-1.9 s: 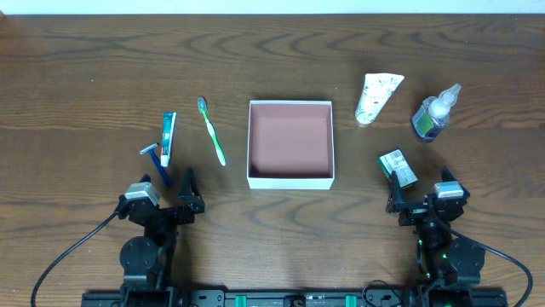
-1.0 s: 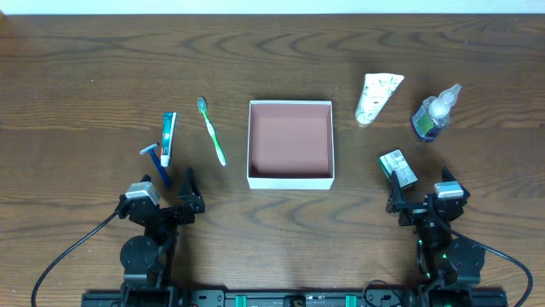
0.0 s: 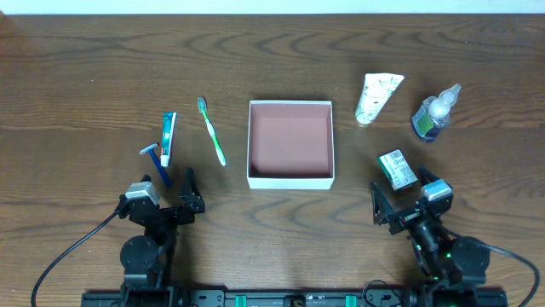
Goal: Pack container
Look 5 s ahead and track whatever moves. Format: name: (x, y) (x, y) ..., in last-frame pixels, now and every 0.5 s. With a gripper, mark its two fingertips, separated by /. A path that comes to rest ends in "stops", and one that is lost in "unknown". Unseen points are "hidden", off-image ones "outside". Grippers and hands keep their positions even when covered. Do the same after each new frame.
white lotion tube: (376, 98) (376, 98) (376, 98) (375, 98) (373, 98) (371, 92) (378, 76) (365, 72) (323, 88) (314, 104) (312, 103)
robot's right gripper: (373, 183)/(415, 167) (372, 139)/(413, 115) (376, 104)/(417, 83) (374, 90)/(412, 73) (370, 88)/(403, 73) (382, 83)/(382, 82) (384, 82)/(384, 82) (372, 52)/(372, 52) (322, 77)/(322, 77) (317, 91)/(317, 91) (314, 96)/(314, 96)

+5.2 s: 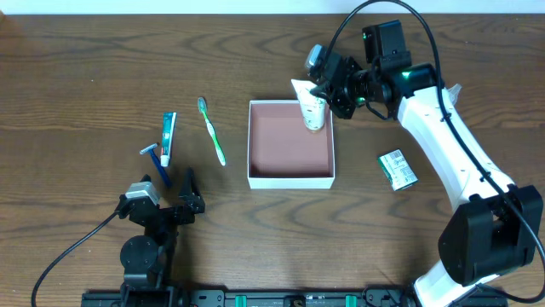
robot's right gripper: (312, 91)/(312, 91) (308, 94)/(314, 81) (303, 93)/(315, 68) (315, 100)/(328, 79) (328, 102)/(340, 83) (333, 94)/(345, 76) (382, 79)/(411, 71) (442, 94)/(477, 108) (435, 92)/(465, 106) (435, 97)/(449, 103) (436, 92)/(451, 97)

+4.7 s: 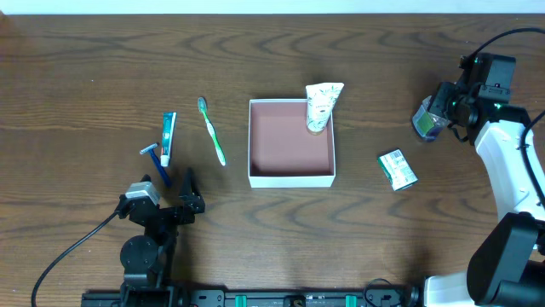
clear soap pump bottle: (434, 114) (434, 112) (430, 112) (423, 116) (370, 131) (325, 142) (312, 138) (308, 133) (309, 148) (310, 159) hidden
robot's right gripper: (436, 95)/(448, 100) (433, 89)/(454, 96) (433, 90)/(446, 94) (430, 90)/(437, 92) (401, 86)/(407, 85) (317, 125)/(322, 119) (293, 121)/(298, 116) (296, 113)/(301, 108) (287, 114)/(306, 96) (284, 114)/(300, 97) (265, 142)/(278, 124)

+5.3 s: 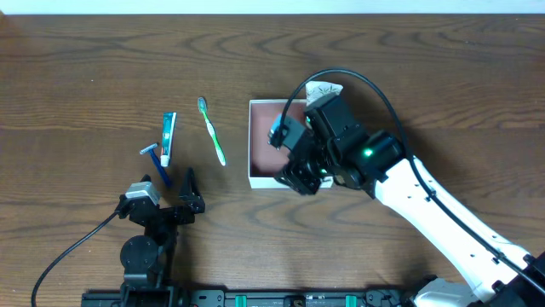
white lotion tube: (321, 104) (321, 104) (321, 104) (321, 104) (321, 104) (319, 103) (318, 101) (317, 101) (316, 98) (315, 94) (314, 90)
clear soap pump bottle: hidden hidden (310, 159) (310, 159) (310, 159) (307, 158) (305, 157) (305, 149) hidden hidden hidden
white box with pink interior: (292, 143) (292, 143) (292, 143) (292, 143) (292, 143) (292, 142) (291, 142) (291, 142) (296, 140) (304, 139) (312, 137)
robot's right gripper: (275, 179)/(288, 160) (295, 174)/(314, 157) (294, 178)/(314, 163) (298, 180)/(317, 169) (298, 180)/(316, 171) (297, 180)/(311, 173) (299, 178)/(310, 172) (297, 169)/(308, 164) (304, 141)/(315, 136) (311, 124)/(323, 119) (307, 116)/(319, 111)

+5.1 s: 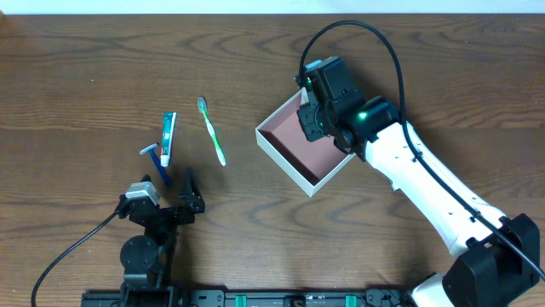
clear soap pump bottle: hidden hidden hidden (333, 119) (333, 119) (333, 119) (333, 120) (328, 123) (323, 124) (319, 124) hidden
white box with pink interior: (313, 136) (313, 136) (313, 136) (313, 136) (313, 136) (313, 136) (313, 136) (306, 135) (300, 131) (295, 128) (295, 128)
robot's right gripper: (306, 114)/(318, 109) (303, 106)/(315, 102) (302, 96)/(328, 89) (308, 93)/(337, 85) (350, 97)/(383, 92) (382, 107)/(413, 110) (372, 118)/(401, 120) (361, 136)/(391, 137) (341, 144)/(371, 142) (345, 128)/(377, 126) (319, 136)/(343, 122)

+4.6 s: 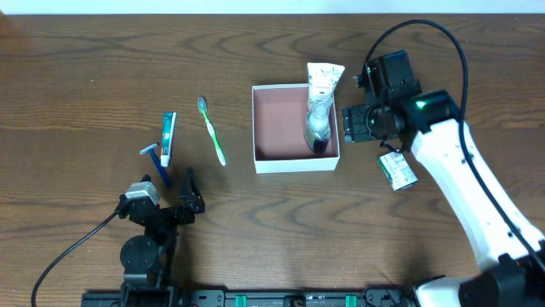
clear soap pump bottle: (319, 124) hidden hidden hidden hidden hidden hidden (322, 114) stops
robot's right gripper: (344, 126)/(376, 122) (315, 136)/(332, 123) (297, 144)/(297, 144) (301, 140)/(301, 140) (308, 138)/(308, 138) (315, 134)/(315, 134) (313, 128)/(313, 128) (311, 117)/(311, 117) (312, 113)/(312, 113) (273, 122)/(273, 122) (260, 139)/(289, 104)

